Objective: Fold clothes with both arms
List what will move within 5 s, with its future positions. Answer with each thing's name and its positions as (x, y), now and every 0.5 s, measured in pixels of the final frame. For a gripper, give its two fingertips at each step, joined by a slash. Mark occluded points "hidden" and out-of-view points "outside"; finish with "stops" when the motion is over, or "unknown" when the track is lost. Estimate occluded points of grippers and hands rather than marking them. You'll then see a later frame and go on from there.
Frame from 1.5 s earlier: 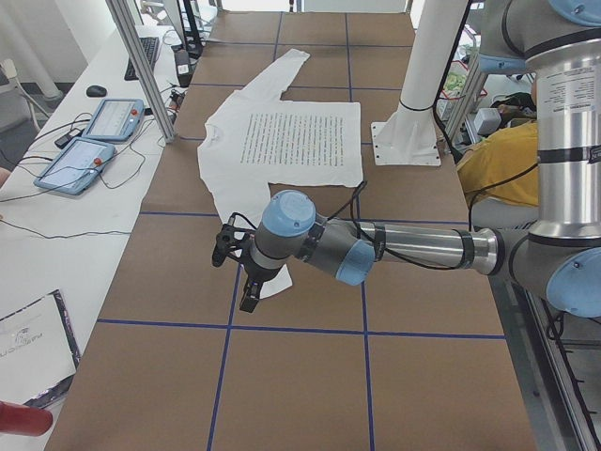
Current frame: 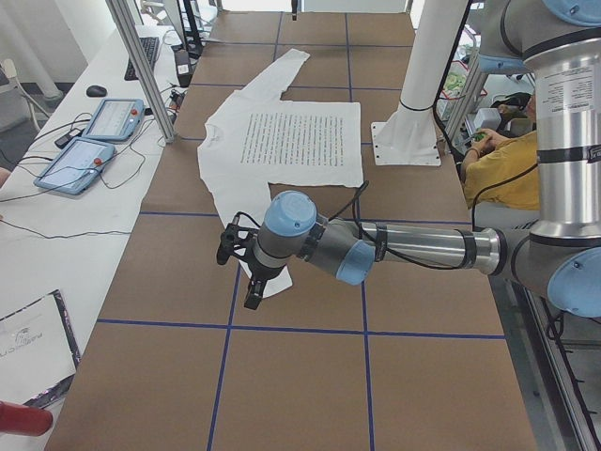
robot's right gripper: (296, 22)/(296, 15) (296, 25)/(297, 18) (294, 27)/(297, 20) (288, 38)/(292, 33) (291, 47)/(295, 41) (294, 51)/(298, 45) (295, 52)/(299, 48) (296, 53)/(299, 49) (297, 52)/(297, 52) (293, 51)/(293, 51) (284, 49)/(284, 49)

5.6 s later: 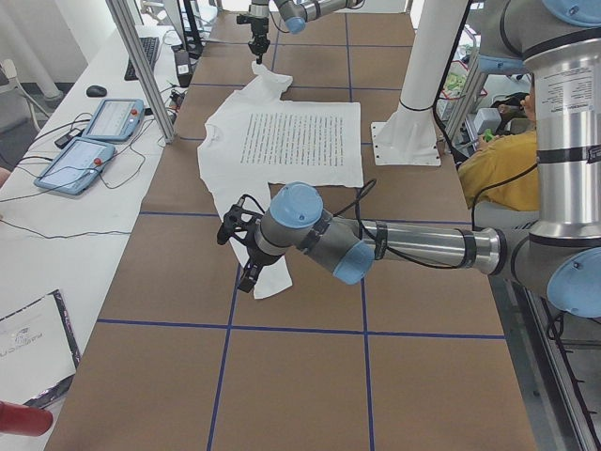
robot's left gripper: (242, 284)/(256, 253) (242, 284)/(256, 253) (242, 285)/(256, 254) (242, 285)/(256, 254) (242, 285)/(256, 254) (243, 286)/(256, 255) (243, 286)/(256, 255) (243, 285)/(256, 254) (243, 286)/(256, 255) (247, 290)/(256, 258) (241, 308)/(248, 277)
robot's right gripper: (261, 64)/(261, 64) (248, 87)/(248, 87) (247, 108)/(247, 108) (255, 119)/(256, 119) (262, 127)/(263, 127) (262, 135)/(262, 135) (263, 141)/(264, 141) (266, 147)/(266, 147) (262, 154)/(269, 151) (258, 146)/(270, 142) (257, 108)/(268, 103)

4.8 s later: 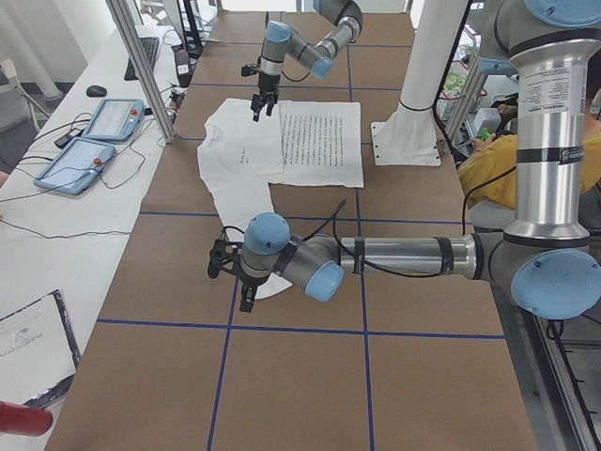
robot's left gripper: (245, 302)/(252, 271) (236, 309)/(244, 279) (245, 304)/(255, 277) (251, 300)/(258, 282) (250, 301)/(256, 285) (251, 300)/(257, 285) (254, 300)/(259, 286) (255, 300)/(259, 288) (255, 301)/(260, 288) (256, 302)/(261, 289) (263, 287)/(263, 287)
robot's right gripper: (256, 125)/(268, 119) (257, 93)/(267, 88) (259, 83)/(267, 79) (259, 82)/(267, 77) (261, 82)/(269, 77) (261, 82)/(269, 77) (261, 82)/(269, 77) (261, 82)/(269, 76) (260, 80)/(268, 75) stops

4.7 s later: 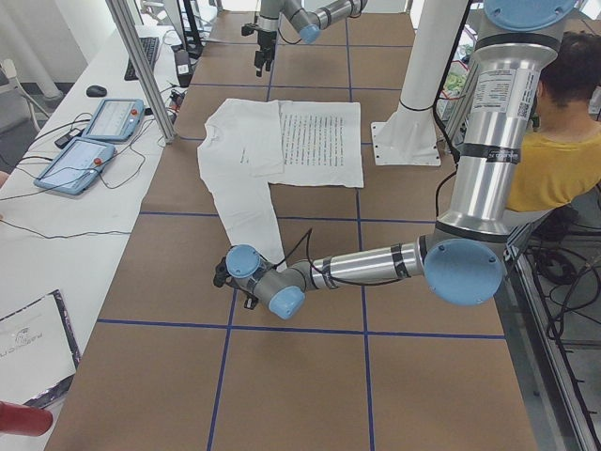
white long-sleeved printed shirt: (272, 163) (273, 161) (273, 158) (274, 153) (276, 147) (278, 144) stops
robot's left gripper: (258, 298)/(261, 291) (265, 280)/(265, 279) (259, 229)/(259, 229) (249, 160)/(249, 159) (255, 115)/(255, 115) (260, 88)/(260, 88) (268, 84)/(268, 84) (275, 88)/(275, 87) (276, 89)/(276, 89) (279, 91)/(279, 91) (282, 89)/(282, 89)
robot's right gripper: (260, 77)/(268, 72) (259, 77)/(267, 72) (260, 75)/(268, 69) (259, 66)/(268, 60) (267, 57)/(275, 51) stops

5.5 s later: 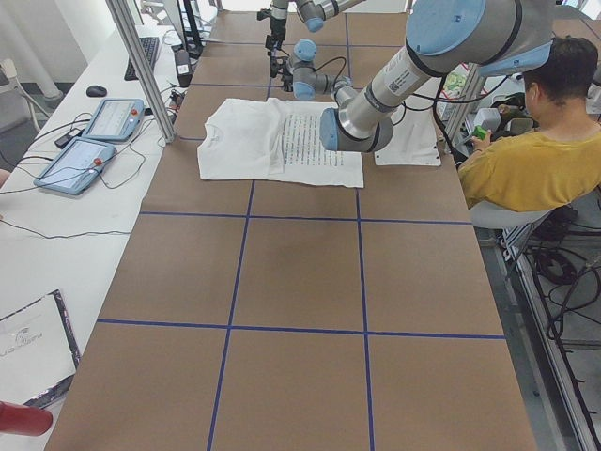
robot's left gripper: (283, 88)/(283, 82) (285, 86)/(285, 68) (286, 100)/(287, 82) (271, 129)/(276, 111) (264, 152)/(270, 133) (264, 159)/(269, 141) (264, 160)/(269, 141) (264, 160)/(269, 141) (265, 158)/(270, 139) (268, 158)/(271, 139) (297, 168)/(295, 149)
robot's right gripper: (270, 57)/(279, 51) (271, 61)/(280, 56) (284, 75)/(294, 73) (304, 84)/(315, 82) (329, 95)/(340, 92) (347, 102)/(358, 97) (352, 106)/(362, 101) (352, 107)/(360, 102) (355, 106)/(358, 105) (356, 104)/(357, 104) (355, 100)/(356, 100)

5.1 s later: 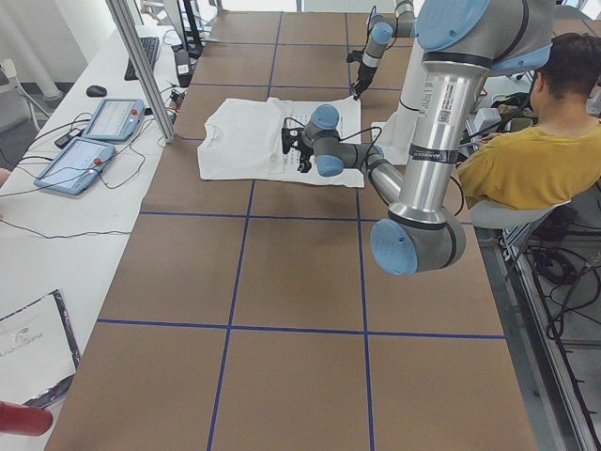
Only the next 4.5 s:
robot's left gripper: (301, 170)/(299, 152) (332, 181)/(328, 164) (352, 185)/(347, 170) (358, 188)/(352, 174) (360, 188)/(354, 175) (362, 191)/(357, 178) (362, 190)/(358, 180) (362, 187)/(360, 183) (363, 182)/(362, 182) (366, 169)/(366, 169)

